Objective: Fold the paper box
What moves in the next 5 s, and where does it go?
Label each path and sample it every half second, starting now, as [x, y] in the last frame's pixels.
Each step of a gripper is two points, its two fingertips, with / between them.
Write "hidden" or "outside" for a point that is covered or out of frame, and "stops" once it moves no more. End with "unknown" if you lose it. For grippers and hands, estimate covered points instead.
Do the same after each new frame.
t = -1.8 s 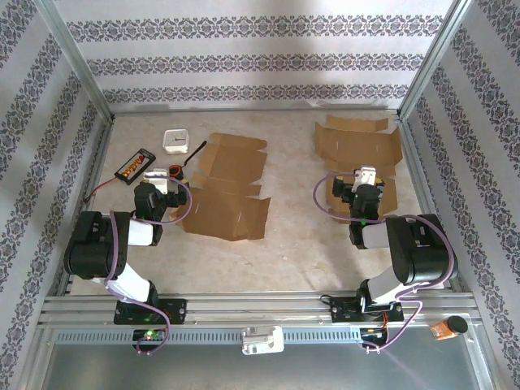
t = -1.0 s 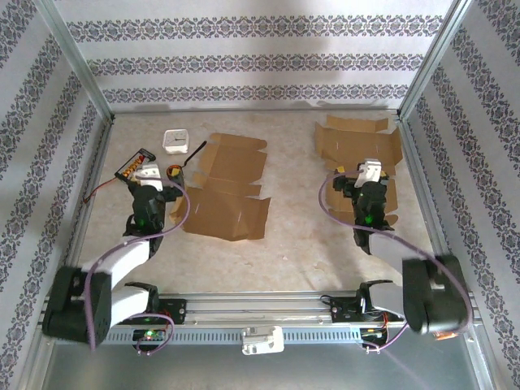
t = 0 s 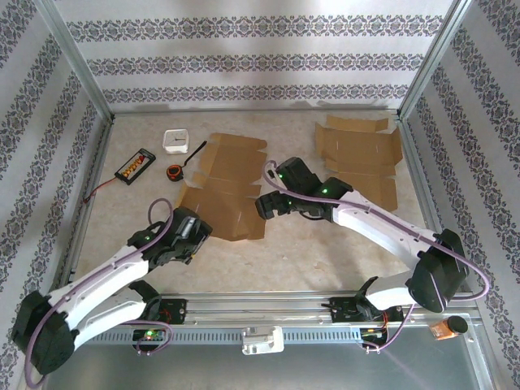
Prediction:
brown cardboard box blank: [227, 188] [227, 188] [250, 186] [273, 184] [275, 180] [271, 175] [245, 173] [238, 183] [240, 183] [241, 179] [253, 169]
robot's left gripper: [195, 249]/[208, 232] [212, 235]/[215, 231] [226, 193]/[226, 193] [229, 183]/[229, 183] [227, 180]/[227, 180] [219, 166]/[227, 172] [172, 144]/[198, 147] [176, 170]/[199, 168] [189, 167]/[210, 167] [205, 159]/[222, 159] [221, 152]/[221, 152]
robot's right gripper: [262, 206]/[289, 195] [270, 205]/[298, 194] [281, 187]/[309, 175] [264, 168]/[271, 138] [258, 144]/[262, 125] [264, 129]/[265, 128] [276, 132]/[277, 132] [283, 159]/[283, 158] [288, 157]/[289, 157] [284, 158]/[285, 158] [278, 158]/[292, 153]

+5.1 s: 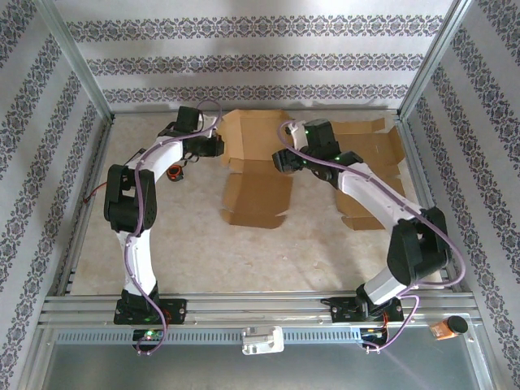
brown cardboard box blank: [257, 167] [278, 160] [282, 162] [281, 163] [281, 163] [277, 165] [258, 170] [254, 179] [257, 188] stops
robot's left gripper: [223, 149]/[223, 149] [233, 152]/[233, 152] [232, 155]/[232, 155] [232, 155]/[232, 155] [232, 155]/[232, 155] [232, 155]/[232, 155] [216, 136]/[225, 139] [211, 150]/[225, 154] [233, 140]/[245, 152] [240, 138]/[249, 149] [249, 142]/[258, 151]
robot's right gripper: [277, 156]/[297, 149] [282, 140]/[300, 115] [282, 116]/[286, 96] [280, 122]/[282, 104] [284, 139]/[286, 116] [283, 121]/[283, 117] [273, 125]/[273, 125] [281, 138]/[281, 138] [283, 143]/[283, 142] stops

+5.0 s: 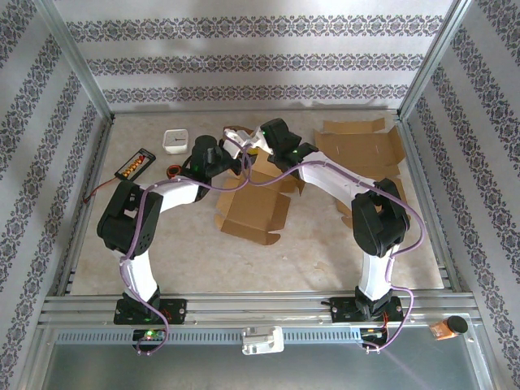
robot's left gripper: [249, 142]/[257, 151] [258, 146]/[266, 152] [243, 144]/[256, 151] [226, 159]/[239, 161] [228, 163]/[238, 164] [241, 166]/[248, 167] [249, 167]/[256, 169] [233, 154]/[245, 157] [224, 129]/[238, 136] [236, 140]/[237, 141] [243, 141]/[243, 142]
robot's right gripper: [284, 142]/[284, 142] [286, 142]/[286, 142] [290, 142]/[290, 141] [291, 143]/[291, 143] [291, 145]/[291, 144] [292, 142]/[292, 142] [292, 142]/[292, 142] [293, 140]/[293, 140] [290, 141]/[290, 141] [285, 146]/[286, 143] [281, 136]/[301, 128]

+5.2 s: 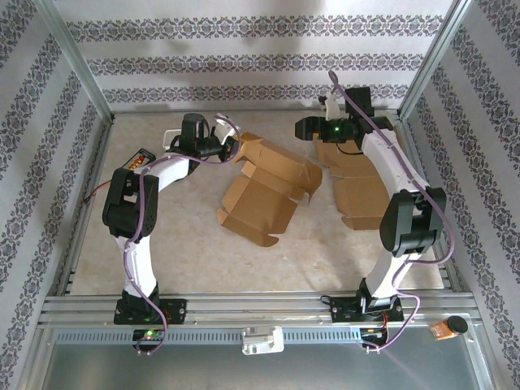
brown cardboard box blank: [266, 190] [266, 187] [266, 189] [254, 194] [259, 200] stops
robot's left gripper: [244, 141]/[244, 141] [246, 138]/[246, 138] [250, 140]/[250, 140] [259, 148]/[259, 148] [254, 162]/[257, 164] [252, 173]/[260, 180] [222, 155]/[237, 166] [234, 155]/[242, 170] [250, 160]/[254, 175] [261, 165]/[264, 179] [261, 167]/[264, 177]
robot's right gripper: [294, 131]/[311, 133] [286, 149]/[298, 154] [282, 152]/[295, 157] [280, 154]/[292, 158] [277, 160]/[289, 162] [277, 162]/[289, 163] [272, 167]/[284, 165] [272, 168]/[284, 165] [271, 167]/[283, 165] [270, 168]/[282, 166] [274, 160]/[285, 161]

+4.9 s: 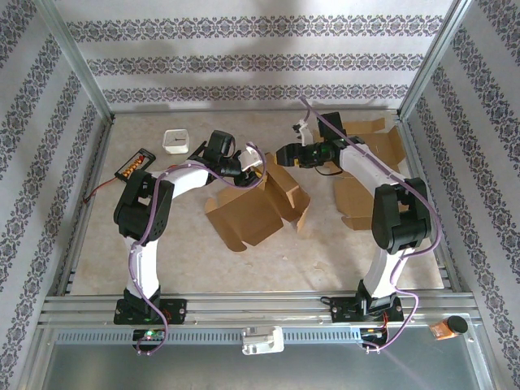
brown cardboard box blank: [258, 202] [256, 200] [255, 200] [260, 198] [264, 191] [267, 182] stops
robot's left gripper: [260, 167]/[264, 178] [265, 169]/[266, 171] [269, 168]/[270, 169] [267, 165]/[267, 165] [254, 157]/[254, 157] [235, 164]/[245, 165] [233, 163]/[250, 163] [228, 154]/[243, 148] [238, 153]/[250, 148] [233, 143]/[247, 136] [239, 145]/[249, 140]
robot's right gripper: [274, 161]/[285, 162] [271, 162]/[281, 164] [270, 165]/[279, 166] [271, 162]/[282, 164] [302, 138]/[317, 149] [308, 133]/[324, 145] [294, 128]/[311, 138] [280, 138]/[296, 145] [278, 143]/[290, 148] [280, 138]/[293, 145] [277, 141]/[284, 145]

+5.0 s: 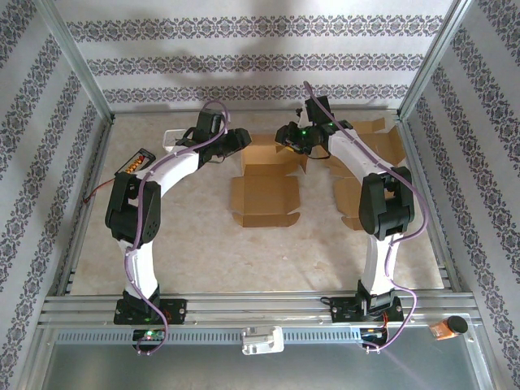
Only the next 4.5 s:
robot's right gripper: [276, 141]/[284, 145] [283, 150]/[295, 157] [288, 171]/[300, 177] [288, 161]/[298, 168] [284, 156]/[295, 161] [277, 158]/[293, 163] [281, 153]/[294, 159] [271, 152]/[281, 156] [274, 157]/[286, 161] [294, 148]/[312, 150]

